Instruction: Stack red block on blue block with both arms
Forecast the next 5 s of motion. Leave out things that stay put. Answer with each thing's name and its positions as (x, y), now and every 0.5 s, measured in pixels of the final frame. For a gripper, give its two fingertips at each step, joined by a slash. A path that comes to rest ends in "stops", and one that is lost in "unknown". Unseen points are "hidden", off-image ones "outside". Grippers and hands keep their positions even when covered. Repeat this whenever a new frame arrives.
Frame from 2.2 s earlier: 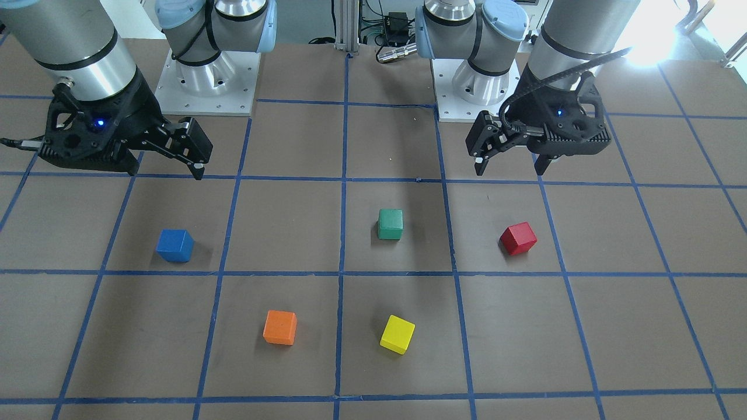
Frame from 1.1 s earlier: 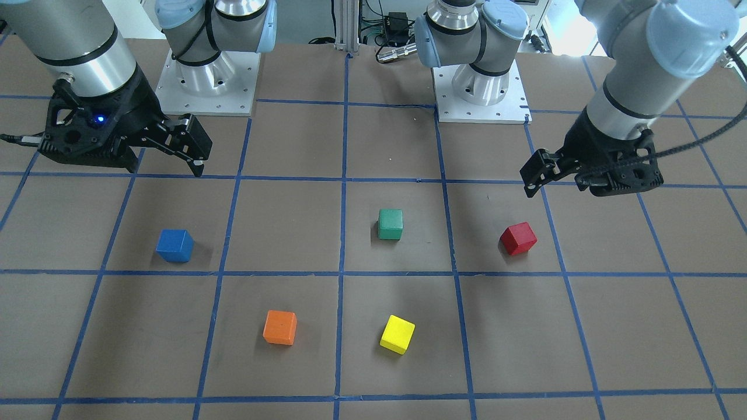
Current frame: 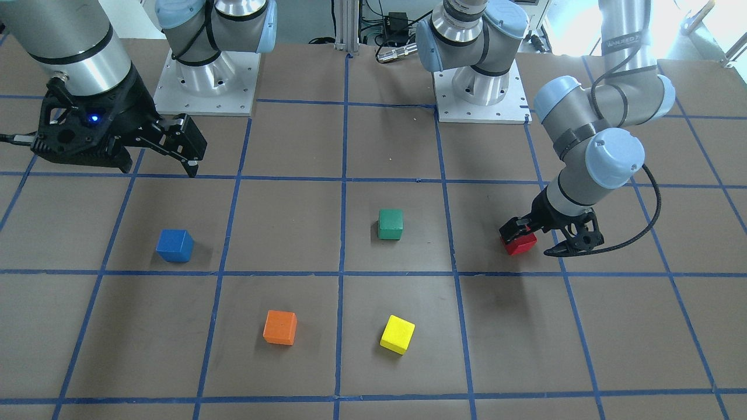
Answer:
red block: (518, 239) (521, 242) (523, 245) (517, 260) hidden hidden hidden (314, 240) stops
robot's left gripper: (541, 229)/(506, 240) (530, 235)/(497, 245) (533, 243)/(513, 250) (529, 258)/(503, 262) (432, 258)/(404, 258) (344, 244)/(319, 243) (329, 244)/(306, 242) (333, 244)/(296, 241) (397, 262)/(351, 265) (500, 247)/(453, 256) (565, 216)/(515, 222)
robot's right gripper: (193, 172)/(133, 168) (193, 172)/(133, 168) (192, 172)/(132, 168) (192, 172)/(131, 168) (192, 172)/(131, 168) (193, 172)/(132, 168) (192, 172)/(132, 167) (193, 171)/(133, 167) (221, 170)/(166, 165) (286, 186)/(237, 179) (324, 212)/(281, 203)

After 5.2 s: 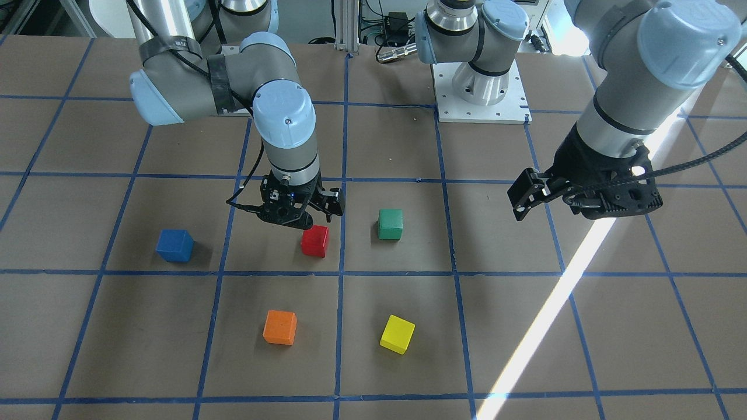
red block: (314, 240) (314, 240) (314, 240) (314, 240) (314, 240) (279, 237) (227, 233) (185, 234) (166, 238) stops
robot's left gripper: (568, 210)/(518, 216) (563, 203)/(513, 206) (561, 205)/(511, 207) (569, 201)/(517, 203) stops
robot's right gripper: (328, 217)/(286, 209) (333, 232)/(293, 225) (334, 238)/(295, 232) (334, 241)/(296, 235) (329, 246)/(302, 241) (317, 244)/(293, 242) (262, 233)/(235, 231) (192, 238)/(164, 236) (184, 242)/(157, 241) (178, 241)/(151, 240) (177, 244)/(151, 241)

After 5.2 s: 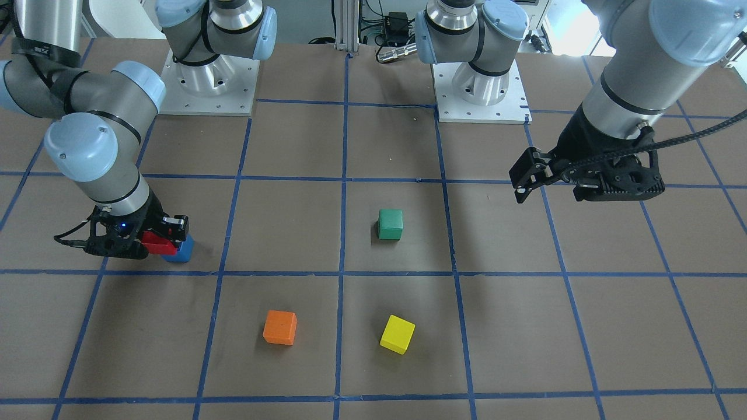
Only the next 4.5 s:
robot's left gripper: (573, 197)/(520, 199) (574, 198)/(521, 200) (573, 199)/(520, 200) (573, 199)/(520, 200) (574, 200)/(520, 201) (573, 199)/(520, 200) (570, 191)/(516, 192) (570, 182)/(514, 183) (570, 178)/(513, 178) (573, 175)/(516, 175)
robot's right gripper: (178, 244)/(151, 241) (182, 242)/(156, 240) (182, 241)/(156, 240) (182, 241)/(156, 239) (183, 241)/(146, 238) (159, 240)/(110, 236) (202, 207)/(142, 202) (224, 182)/(163, 177) (211, 183)/(150, 177) (203, 182)/(142, 174)

